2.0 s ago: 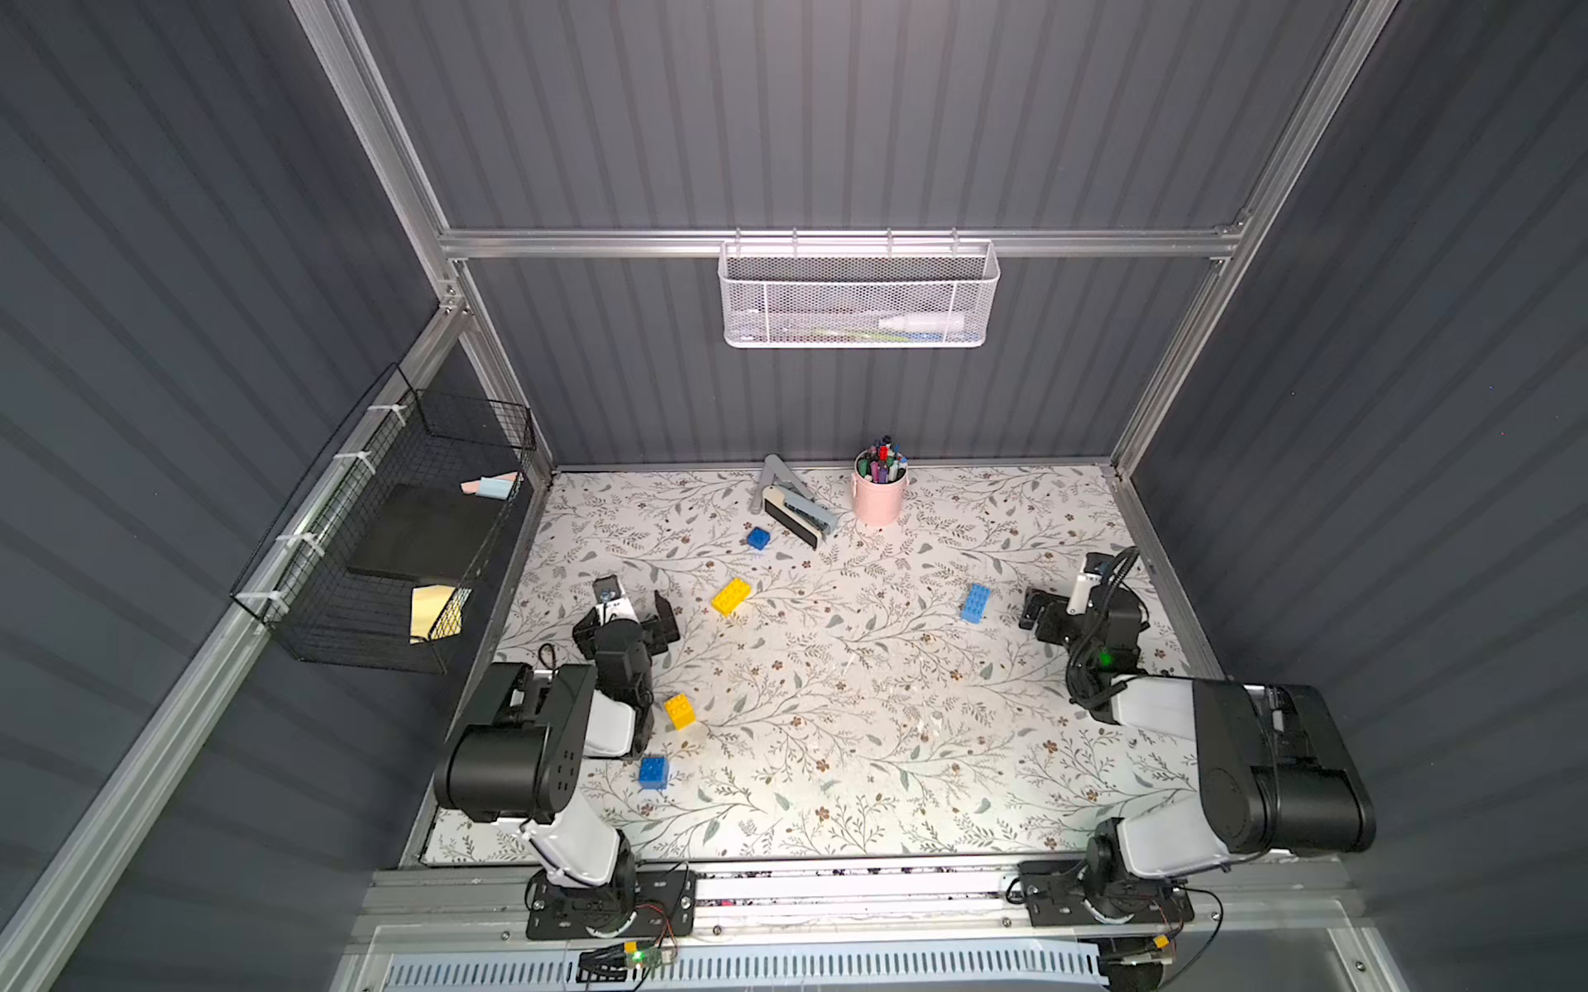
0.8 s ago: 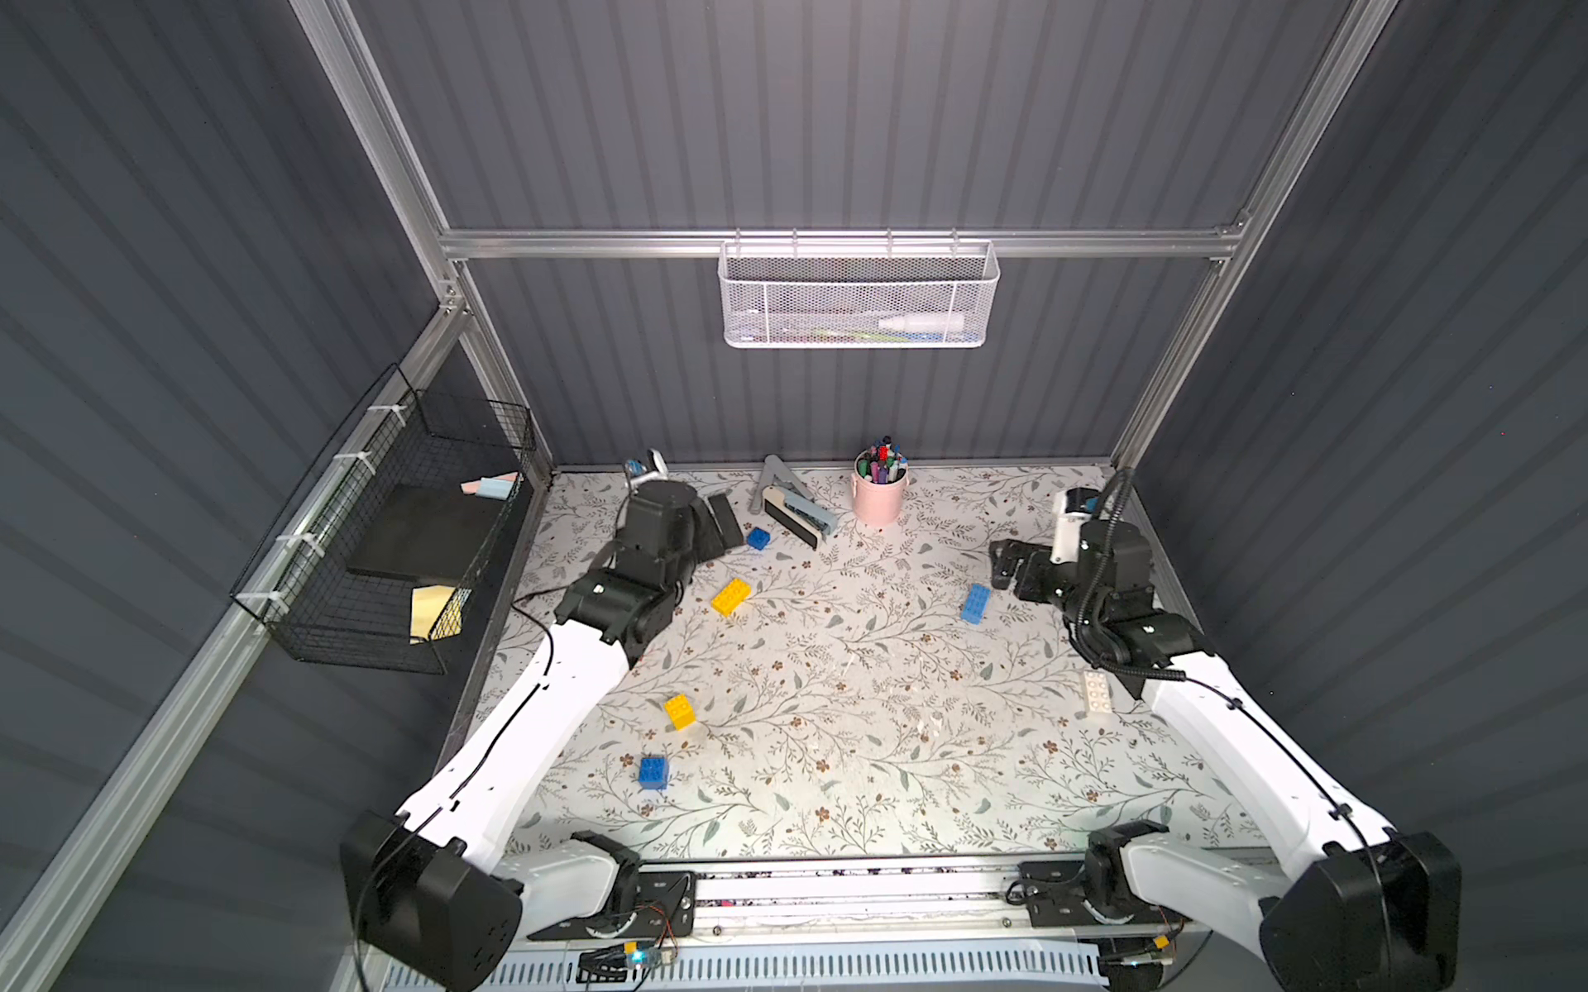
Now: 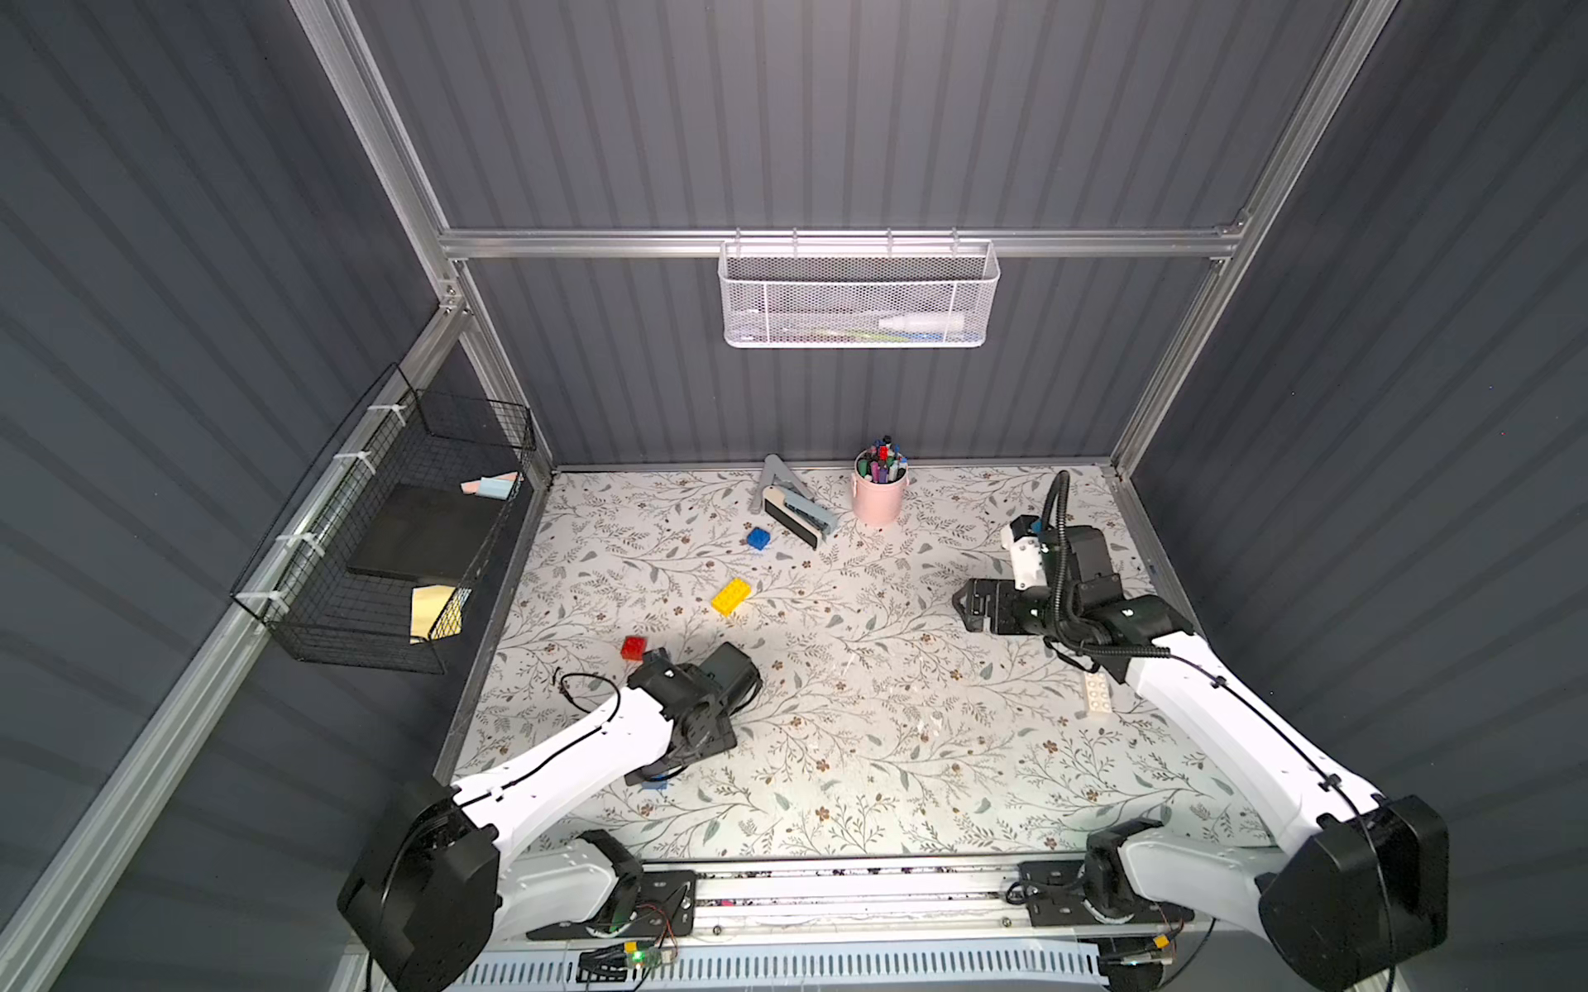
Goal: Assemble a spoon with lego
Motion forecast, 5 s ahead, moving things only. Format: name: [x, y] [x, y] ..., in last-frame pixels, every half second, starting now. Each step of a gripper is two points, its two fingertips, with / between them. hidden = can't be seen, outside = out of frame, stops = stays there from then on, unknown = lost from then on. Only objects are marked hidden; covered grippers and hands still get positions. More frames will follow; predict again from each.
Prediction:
robot's left gripper: [639, 759]/[706, 735] [631, 787]/[692, 755] [661, 772]/[707, 750] [665, 770]/[700, 753] [665, 768]/[690, 758] [687, 708]/[709, 698] [670, 702]/[692, 692] stops

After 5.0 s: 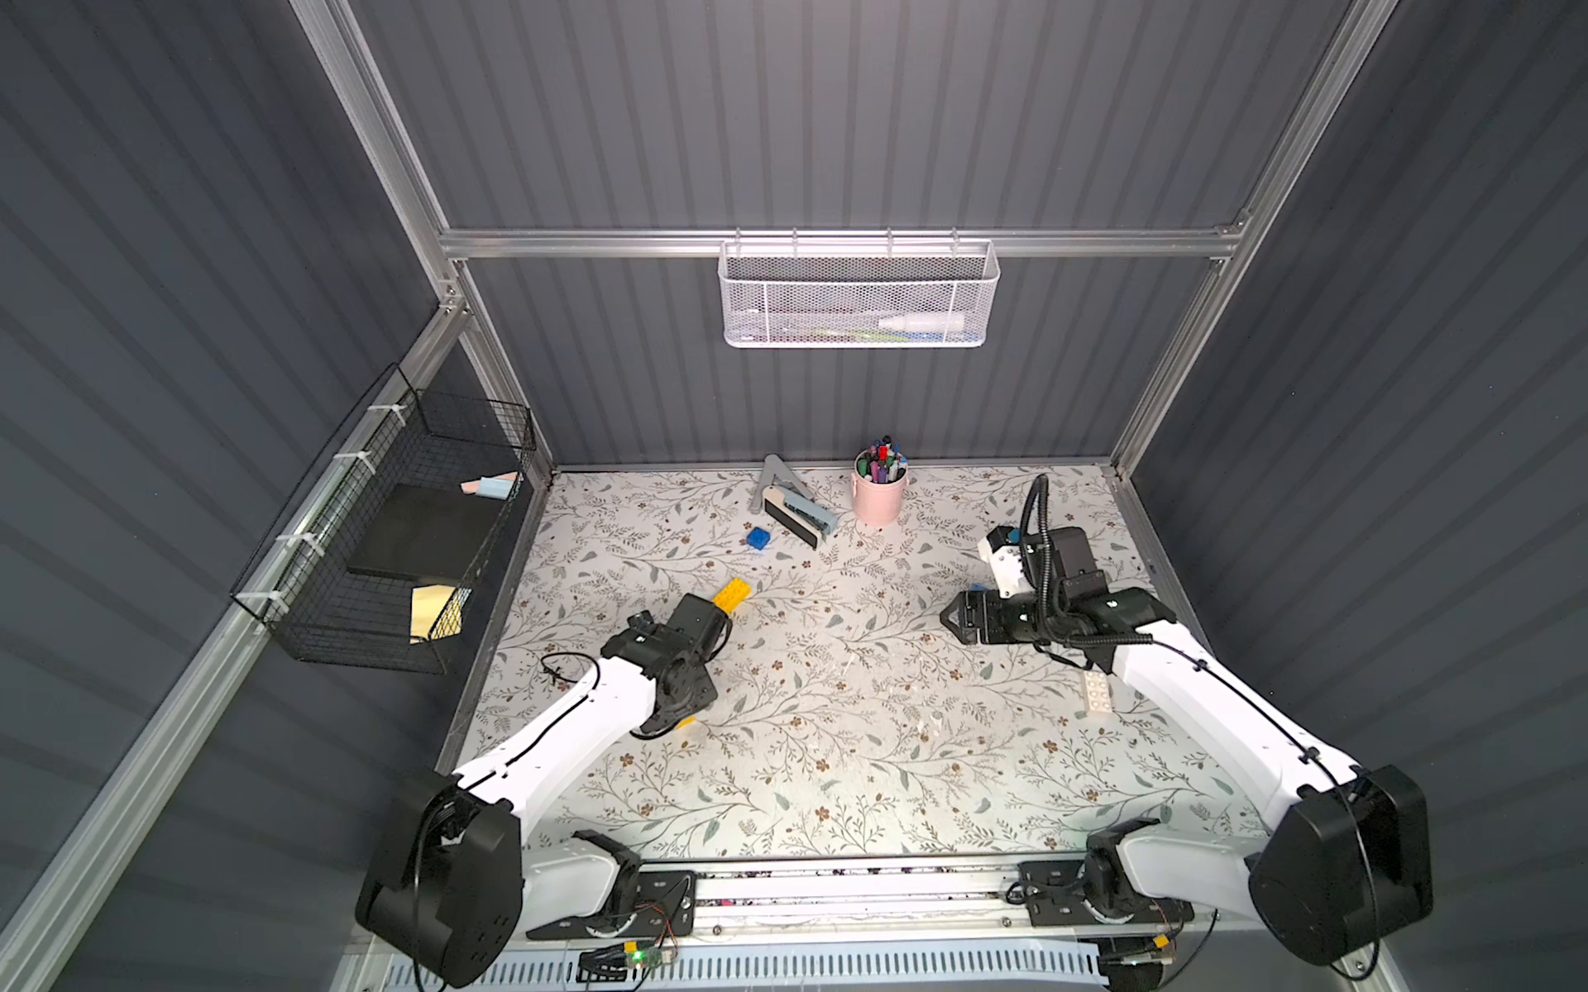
small yellow lego brick: [680, 712] [712, 699] [782, 684] stops
long yellow lego brick: [732, 595] [732, 595] [732, 595] hidden [732, 595] [732, 595] [732, 595] [732, 595] [738, 599] [752, 608] [770, 638]
robot's left gripper: [665, 709]/[686, 698] [698, 692]/[718, 684] [772, 670]/[794, 666] [766, 665]/[818, 660] [702, 609]/[757, 586] [713, 601]/[763, 578] [706, 607]/[753, 583] [714, 603]/[754, 584] [717, 602]/[754, 587] [729, 594]/[772, 590] [755, 632]/[799, 639]

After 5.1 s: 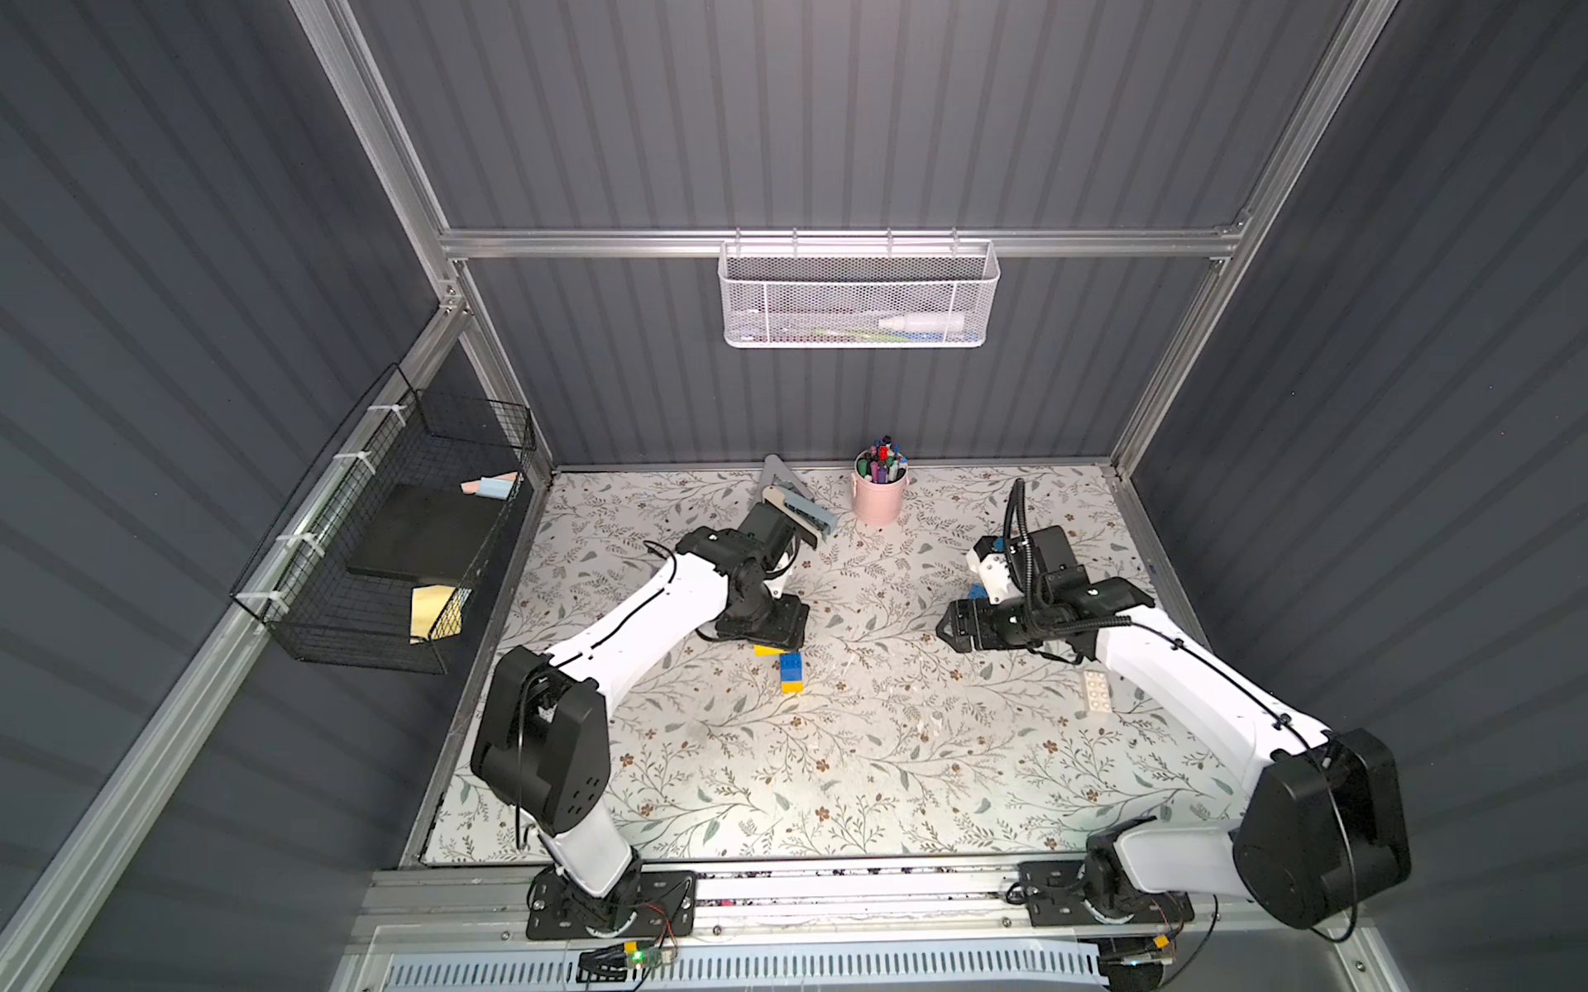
robot's left gripper: [756, 635]/[800, 643] [765, 651]/[809, 661] [766, 648]/[809, 658] [769, 647]/[813, 656] [771, 644]/[815, 653] [772, 647]/[815, 654] [768, 651]/[812, 658] [768, 651]/[812, 658] [760, 650]/[817, 660] [753, 593]/[818, 598] [715, 581]/[786, 578]
robot's right gripper: [939, 631]/[984, 629] [939, 634]/[985, 632] [939, 634]/[985, 631] [939, 634]/[985, 631] [939, 634]/[984, 632] [939, 634]/[984, 632] [939, 634]/[984, 632] [939, 634]/[983, 632] [938, 634]/[983, 632] [969, 615]/[1025, 624] [995, 650]/[1040, 655]

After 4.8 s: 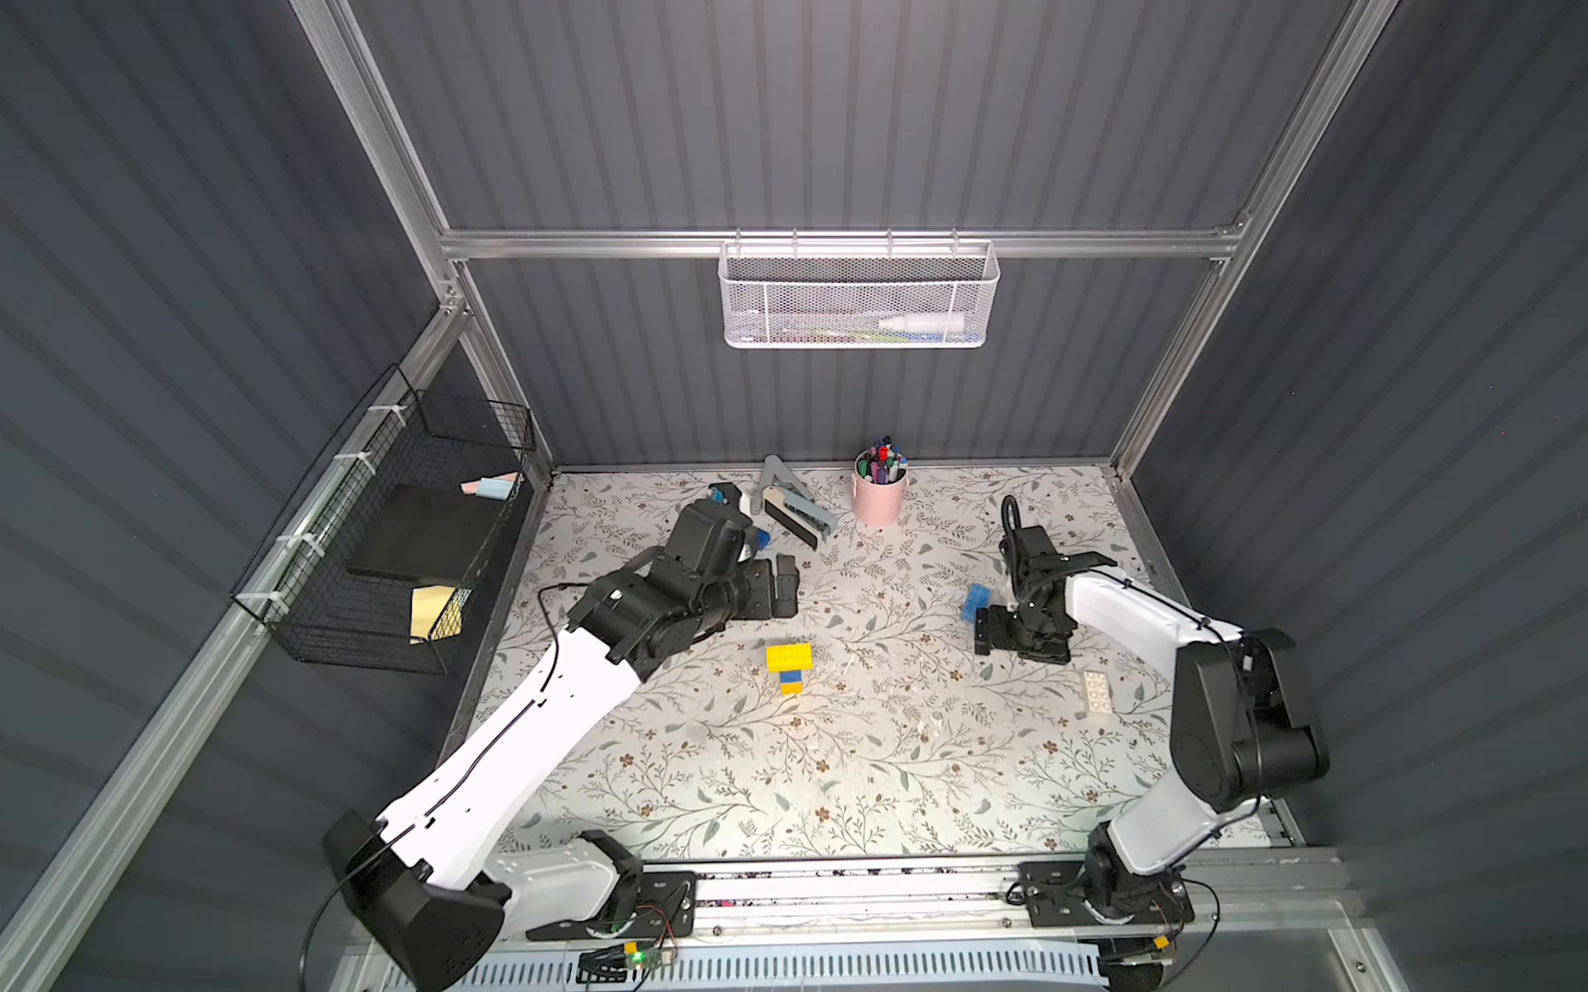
long light blue lego brick: [975, 603] [975, 603] [971, 598] [965, 588] [963, 585] [963, 585] [964, 585] [945, 584] hidden hidden [799, 650]
robot's left gripper: [729, 577]/[798, 576] [695, 605]/[767, 601] [679, 618]/[752, 613] [672, 624]/[745, 616] [675, 638]/[745, 631] [673, 644]/[744, 636] [660, 651]/[731, 641] [633, 673]/[705, 657] [618, 693]/[688, 673] [650, 699]/[717, 681] [653, 708]/[719, 691]
robot's right gripper: [979, 650]/[1033, 656] [994, 636]/[1014, 639] [959, 600]/[982, 602] [954, 598]/[1011, 608] [942, 581]/[995, 594] [933, 587]/[983, 596] [944, 585]/[983, 588] [941, 579]/[980, 582] [859, 604]/[902, 605] [804, 636]/[849, 634] [780, 655]/[823, 644]

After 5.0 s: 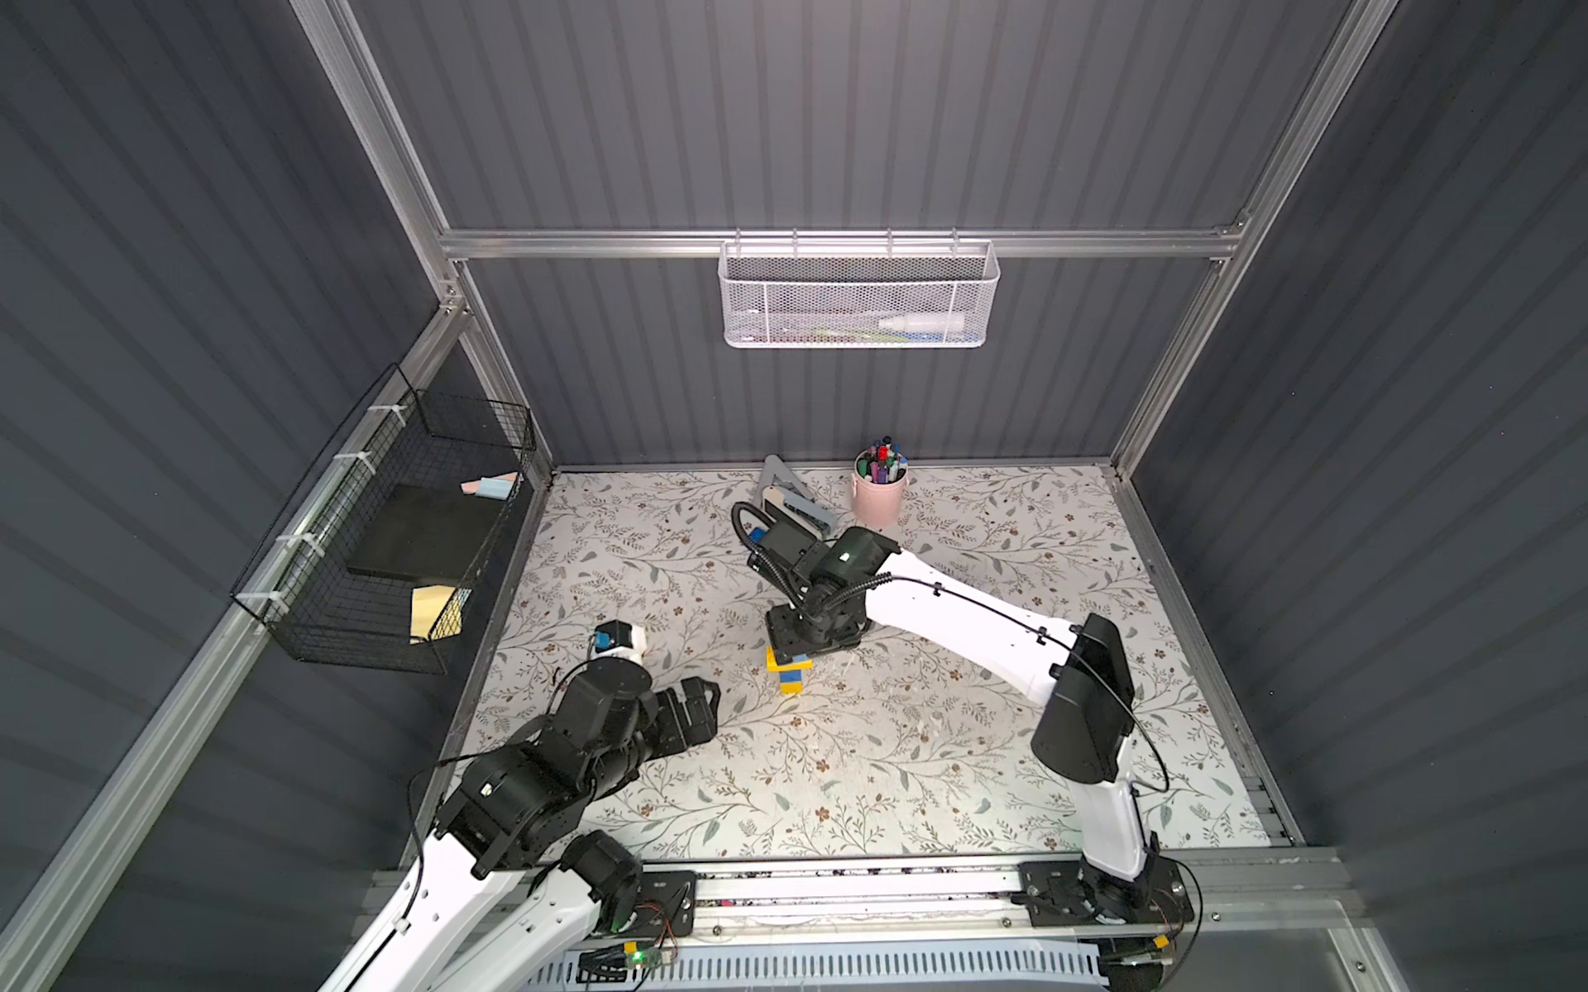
long light blue lego brick: [799, 650] [802, 651] [803, 653] [801, 655] [801, 650] [801, 650] [800, 651] [799, 652] [797, 652] [832, 631] [910, 649]
robot's left gripper: [654, 708]/[719, 691] [653, 709]/[718, 691] [653, 709]/[718, 691] [653, 709]/[718, 691] [653, 709]/[718, 691] [653, 709]/[718, 691] [653, 709]/[719, 692] [653, 709]/[718, 692] [653, 710]/[719, 692] [660, 711]/[724, 695] [735, 730]/[766, 721]
robot's right gripper: [780, 652]/[823, 642] [785, 661]/[827, 649] [781, 655]/[823, 644] [780, 657]/[822, 646] [778, 652]/[820, 644] [777, 653]/[819, 646] [777, 653]/[819, 647] [775, 651]/[817, 645] [774, 650]/[817, 645] [780, 633]/[824, 628] [911, 646]/[954, 651]

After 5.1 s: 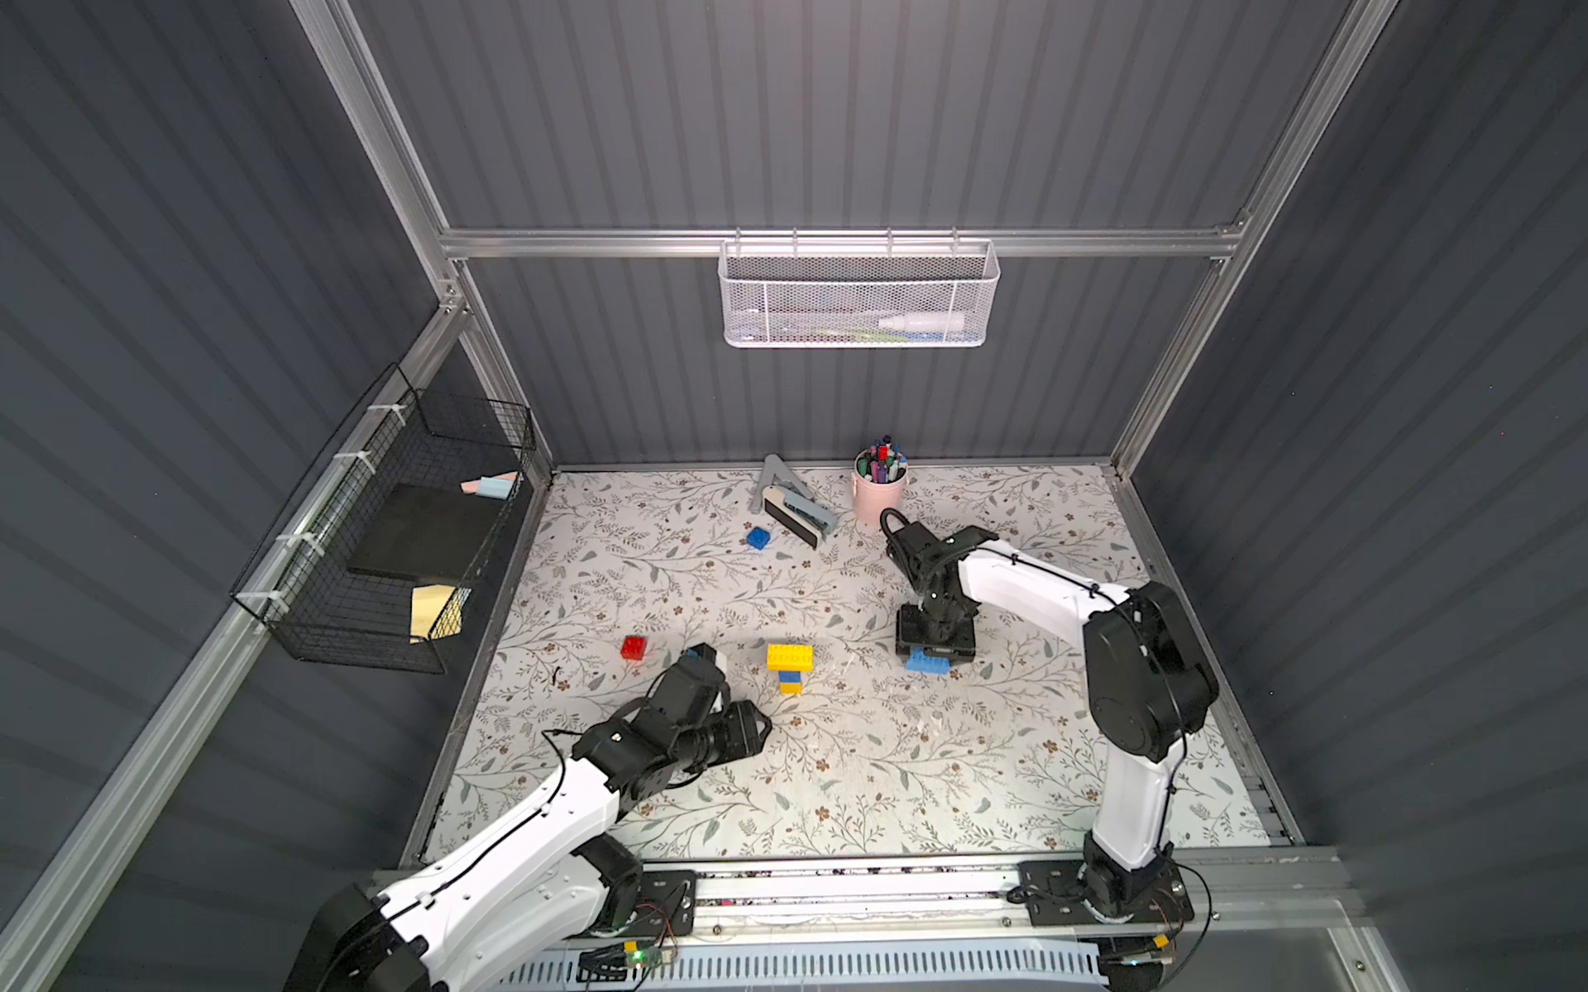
long light blue lego brick: [928, 660] [923, 675] [923, 675] [923, 675] [923, 675] [925, 674] [929, 673] [919, 665] [851, 632] [801, 621] [797, 629]
robot's left gripper: [740, 734]/[771, 725] [755, 716]/[785, 707] [752, 687]/[782, 679] [748, 672]/[778, 665] [744, 678]/[780, 671] [724, 685]/[775, 675] [684, 656]/[746, 645] [641, 699]/[706, 679] [674, 740]/[733, 714] [686, 723]/[742, 697] [684, 721]/[737, 696]
robot's right gripper: [906, 658]/[948, 662] [902, 672]/[958, 676] [900, 692]/[955, 685] [905, 683]/[957, 666] [902, 687]/[948, 666] [913, 677]/[952, 661] [923, 683]/[950, 675] [917, 677]/[936, 671] [843, 642]/[862, 631] [797, 641]/[815, 629] [795, 650]/[812, 637]

